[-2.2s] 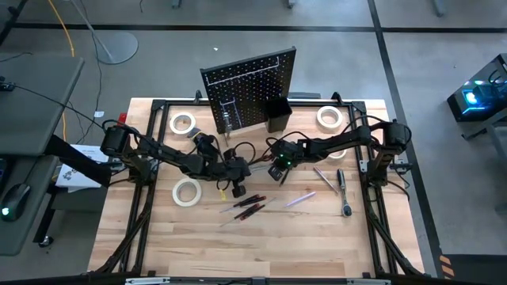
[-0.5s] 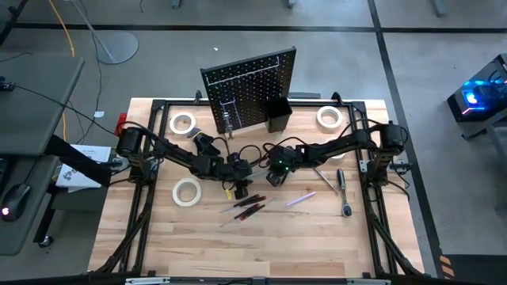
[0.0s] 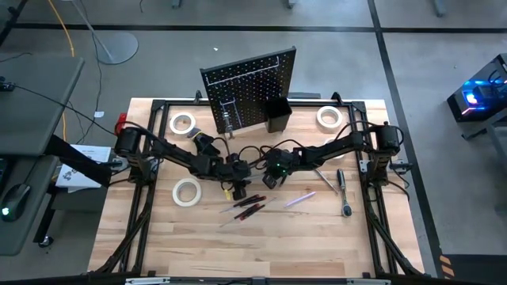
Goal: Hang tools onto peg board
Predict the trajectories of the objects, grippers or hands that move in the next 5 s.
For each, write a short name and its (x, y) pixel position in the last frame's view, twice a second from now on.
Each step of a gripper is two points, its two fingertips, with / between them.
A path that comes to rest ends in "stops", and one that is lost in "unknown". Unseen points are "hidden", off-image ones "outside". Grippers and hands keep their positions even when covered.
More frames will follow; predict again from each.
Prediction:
silver wrench: (253, 177) (252, 177) (249, 179) (245, 177) (230, 180) (219, 142) (221, 137) (222, 134) (221, 131) (228, 126) (230, 127)
robot's left gripper: (244, 179)/(245, 185) (241, 183)/(242, 187) (238, 184)/(239, 187) (239, 180)/(239, 184) (226, 181)/(226, 185) (213, 144)/(215, 149) (214, 137)/(215, 142) (211, 138)/(213, 143) (209, 129)/(212, 137) (209, 139)/(215, 152) (211, 168)/(218, 178)
robot's right gripper: (269, 176)/(269, 176) (268, 176)/(268, 176) (270, 170)/(270, 170) (270, 160)/(270, 160) (270, 161)/(270, 161) (271, 153)/(271, 153) (271, 153)/(271, 153) (272, 153)/(272, 153) (272, 153)/(272, 153) (273, 161)/(273, 161) (292, 172)/(292, 172)

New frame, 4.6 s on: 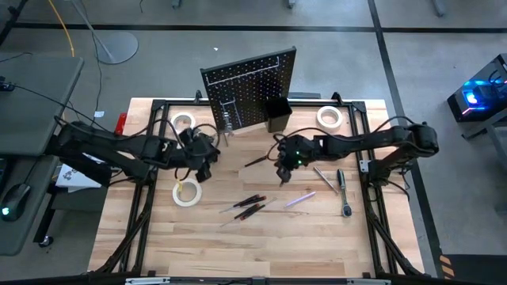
black pen: (286, 174) (286, 174) (288, 174) (289, 175) (290, 175) (290, 175) (293, 176) (299, 177) stops
robot's left gripper: (209, 147)/(215, 159) (211, 169)/(218, 178) (213, 171)/(220, 180) (213, 171)/(219, 180) (213, 173)/(219, 182) (213, 175)/(219, 185) (212, 177)/(217, 186) (215, 173)/(221, 182) (218, 165)/(226, 171) stops
robot's right gripper: (275, 167)/(275, 167) (293, 171)/(293, 170) (286, 168)/(292, 170) (291, 167)/(300, 169) (300, 168)/(308, 172) (300, 167)/(306, 172) (303, 173)/(304, 174) (300, 160)/(300, 160) (306, 160)/(307, 160) (298, 163)/(304, 162) (296, 163)/(304, 161)

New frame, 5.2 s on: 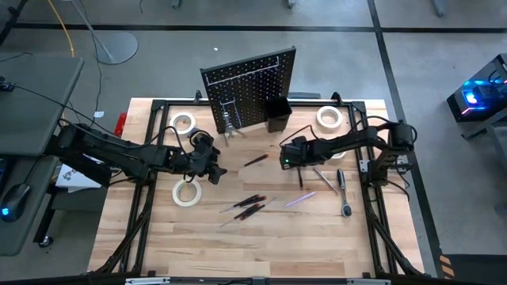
black pen: (300, 177) (300, 177) (300, 179) (300, 179) (302, 179) (308, 178) (315, 177) (318, 177) (316, 177) (309, 177) (301, 175)
robot's left gripper: (218, 166)/(226, 171) (218, 166)/(226, 171) (218, 167)/(226, 171) (218, 167)/(226, 172) (218, 167)/(226, 172) (218, 167)/(226, 172) (218, 167)/(225, 172) (218, 167)/(225, 172) (218, 167)/(226, 172) (221, 170)/(228, 175) (230, 168)/(235, 175)
robot's right gripper: (294, 161)/(302, 159) (297, 160)/(301, 160) (297, 168)/(301, 167) (294, 165)/(298, 164) (297, 165)/(298, 165) (300, 166)/(300, 166) (302, 162)/(302, 162) (302, 171)/(309, 166) (304, 175)/(308, 171) (299, 171)/(299, 171) (294, 170)/(294, 170)

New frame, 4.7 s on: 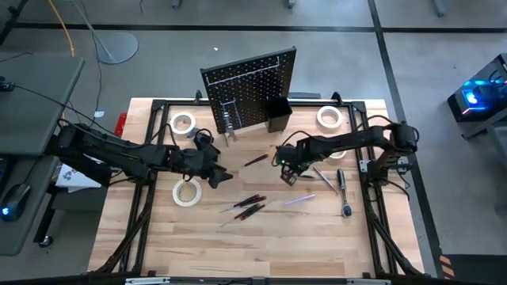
black pen: (305, 177) (298, 174) (296, 174) (297, 173) (298, 171) stops
robot's left gripper: (227, 171)/(232, 177) (237, 165)/(240, 173) (272, 176)/(272, 176) (284, 171)/(284, 171) (284, 174)/(284, 174) (283, 183)/(283, 183) (283, 176)/(283, 176) stops
robot's right gripper: (294, 168)/(294, 168) (303, 174)/(303, 174) (315, 178)/(315, 178) (318, 177)/(318, 177) (319, 178)/(319, 178) (321, 176)/(321, 176) stops

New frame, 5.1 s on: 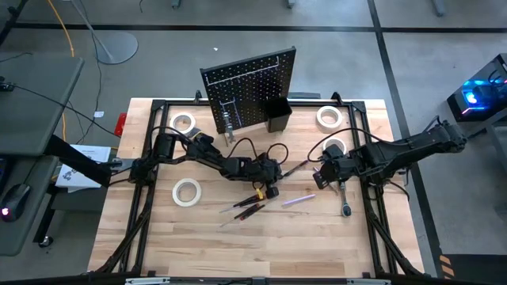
robot's left gripper: (281, 177)/(281, 177) (285, 173)/(285, 173) (284, 175)/(284, 175) (291, 172)/(291, 172) (290, 177)/(290, 177) (293, 179)/(293, 179) (298, 171)/(298, 171) (291, 178)/(291, 178) stops

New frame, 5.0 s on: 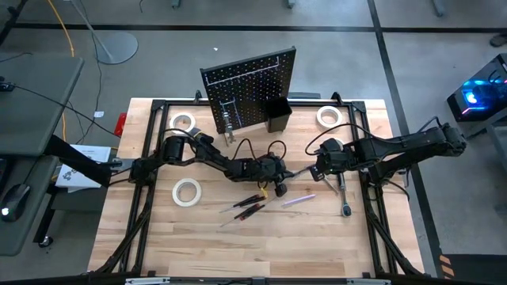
black pen: (299, 173) (299, 173) (300, 172) (303, 170) (303, 168) (304, 144) (297, 114) (290, 108) (284, 113) (278, 120) (273, 125)
robot's left gripper: (292, 175)/(292, 175) (288, 178)/(288, 178) (286, 179)/(286, 179) (286, 179)/(286, 179) (286, 177)/(286, 177) (263, 156)/(263, 156) (233, 127)/(233, 127) (238, 129)/(238, 129) (249, 123)/(250, 127) (265, 125)/(266, 135) (271, 128)/(272, 137)
robot's right gripper: (320, 166)/(320, 166) (320, 166)/(320, 166) (314, 168)/(314, 168) (314, 174)/(312, 165) (314, 168)/(314, 167) (318, 162)/(318, 161) (289, 121)/(290, 121) (283, 125)/(283, 125) (275, 134)/(275, 133) (263, 140)/(263, 139) (262, 145)/(262, 144)

